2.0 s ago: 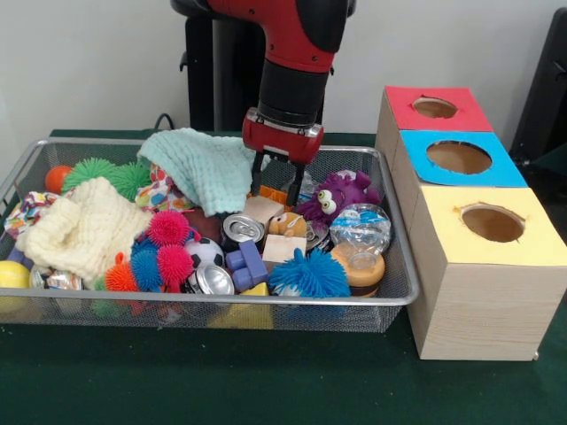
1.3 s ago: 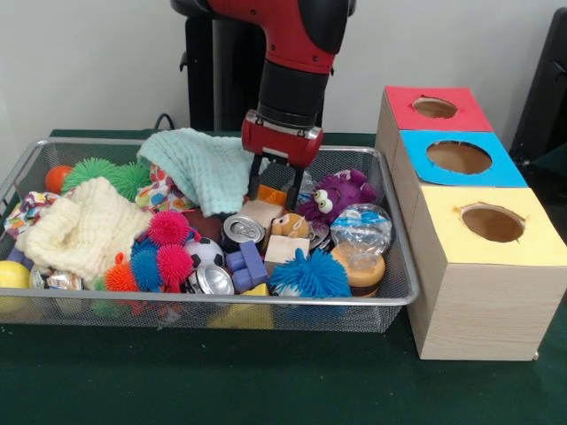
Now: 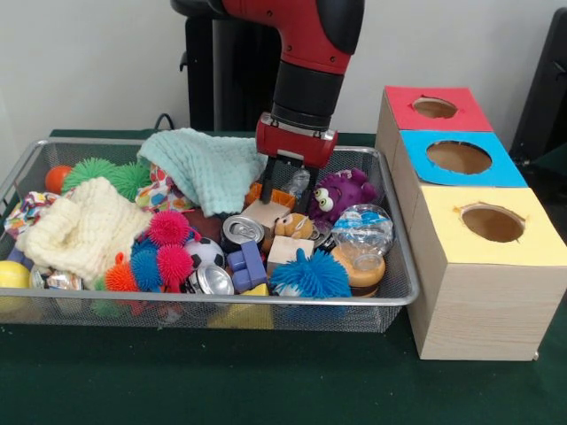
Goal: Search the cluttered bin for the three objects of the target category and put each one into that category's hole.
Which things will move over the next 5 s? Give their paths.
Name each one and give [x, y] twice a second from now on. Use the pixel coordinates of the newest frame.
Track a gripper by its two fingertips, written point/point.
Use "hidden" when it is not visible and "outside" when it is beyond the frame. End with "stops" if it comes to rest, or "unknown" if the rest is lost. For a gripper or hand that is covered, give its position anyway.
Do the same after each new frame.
gripper: [294, 209]/[266, 201] [312, 213]/[282, 206] [317, 215]/[287, 209] [317, 221]/[286, 214] [307, 222]/[276, 214] [286, 222]/[255, 213] [279, 234]/[249, 225] [278, 235]/[248, 226] [279, 235]/[249, 226] [284, 235]/[253, 227] [289, 237]/[259, 229]

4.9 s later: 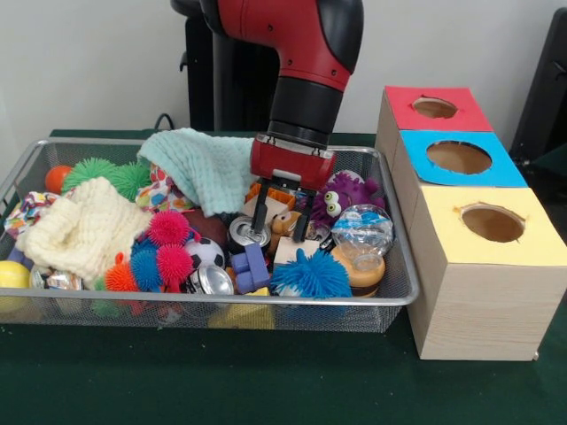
crushed clear plastic bottle: [363, 234] [363, 234] [363, 234] [363, 234] [364, 234] [366, 234] [366, 234] [356, 243] stops
gripper: [289, 237]/[259, 229] [291, 237]/[260, 230] [292, 238]/[262, 231] [301, 240]/[270, 233] [317, 239]/[287, 234] [320, 238]/[290, 232] [322, 232]/[291, 227] [324, 216]/[295, 209] [311, 207]/[282, 199] [292, 196]/[264, 187] [285, 203]/[258, 194]

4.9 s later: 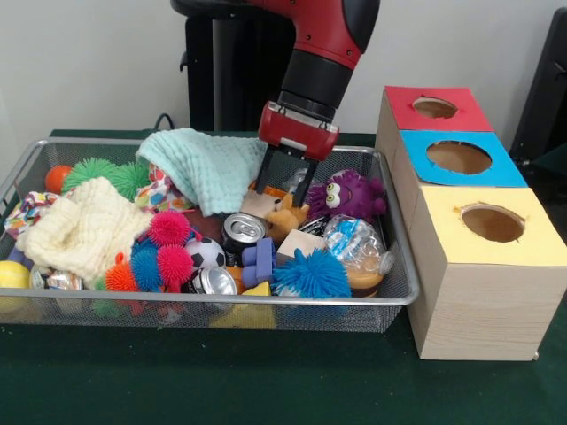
gripper: [287, 202]/[259, 192] [281, 208]/[253, 199] [288, 211]/[259, 203] [305, 214]/[276, 207] [312, 213]/[282, 207] [321, 214]/[291, 209] [314, 212]/[285, 205] [294, 200]/[265, 192] [270, 209]/[241, 200] [263, 214]/[234, 206] [267, 215]/[238, 207]

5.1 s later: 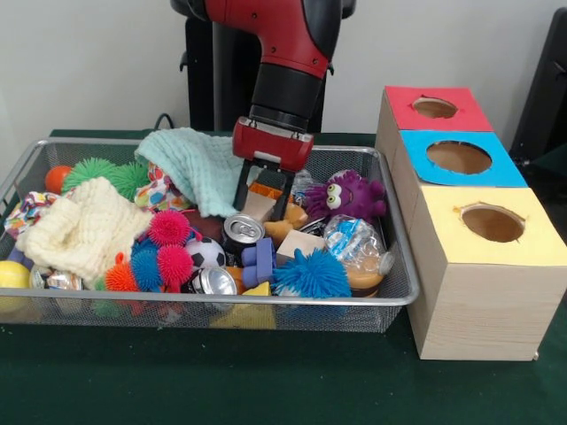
small brown teddy bear: [284, 222] [289, 221] [290, 220] [292, 220] [291, 220] [290, 221] [291, 219] [297, 201] [309, 162] [329, 124] [349, 105]
gripper: [268, 215]/[239, 207] [282, 218]/[253, 211] [291, 219]/[262, 213] [310, 226]/[281, 221] [309, 228]/[280, 223] [299, 224]/[285, 221] [289, 221]/[288, 220] [296, 206]/[295, 206] [302, 170]/[302, 170] [324, 127]/[323, 127] [345, 103]/[344, 103]

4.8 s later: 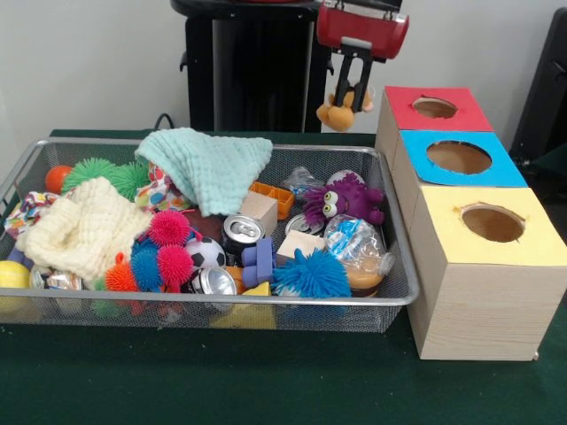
small brown teddy bear: [344, 109] [356, 98] [383, 93] [403, 95] [412, 97] [423, 99] [435, 101] stops
gripper: [342, 106]/[341, 106] [347, 96]/[346, 95] [374, 91]/[373, 91] [398, 95]/[397, 94] [401, 99]/[401, 99] [421, 98]/[420, 98] [428, 104]/[428, 104] [449, 112]/[423, 105] [450, 111]/[424, 104] [448, 111]/[421, 104] [443, 117]/[416, 110]

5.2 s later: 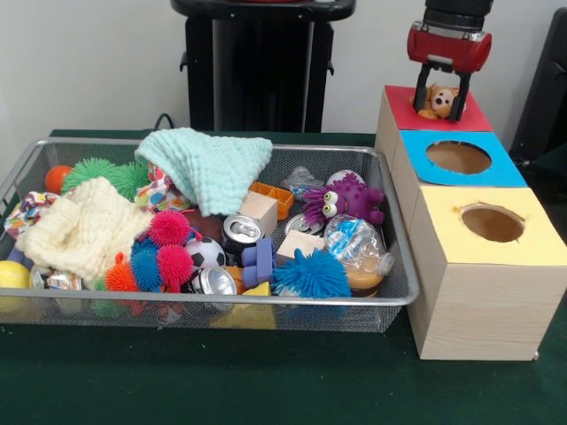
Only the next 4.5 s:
gripper: [443, 117]/[417, 110] [445, 113]/[418, 106] [445, 111]/[419, 105] [440, 113]/[413, 106] [433, 117]/[406, 110] [433, 116]/[407, 110] [443, 110]/[416, 105] [448, 108]/[421, 103] [452, 108]/[425, 104] [451, 114]/[423, 110]

